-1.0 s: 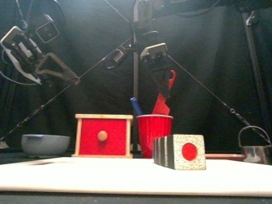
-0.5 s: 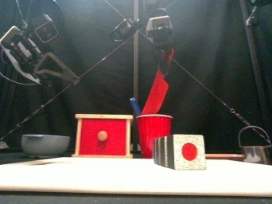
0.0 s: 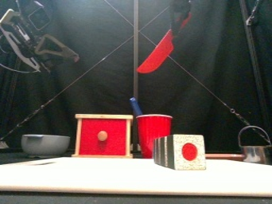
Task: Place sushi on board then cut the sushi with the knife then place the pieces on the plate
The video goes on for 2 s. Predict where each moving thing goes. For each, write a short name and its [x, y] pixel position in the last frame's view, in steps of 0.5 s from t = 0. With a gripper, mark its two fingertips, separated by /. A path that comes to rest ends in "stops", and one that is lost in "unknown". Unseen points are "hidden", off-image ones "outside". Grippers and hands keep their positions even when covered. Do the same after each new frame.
red plastic knife: [162, 49] [163, 46] [159, 59] [157, 69] [155, 78]
left gripper: [77, 58]/[78, 59] [81, 40]/[80, 42] [91, 31]/[95, 48] [105, 44]/[110, 65] [116, 70]/[118, 87]
right gripper: [174, 36]/[177, 34] [181, 36]/[184, 37] [183, 55]/[185, 57] [183, 64]/[185, 67] [181, 71]/[183, 74]

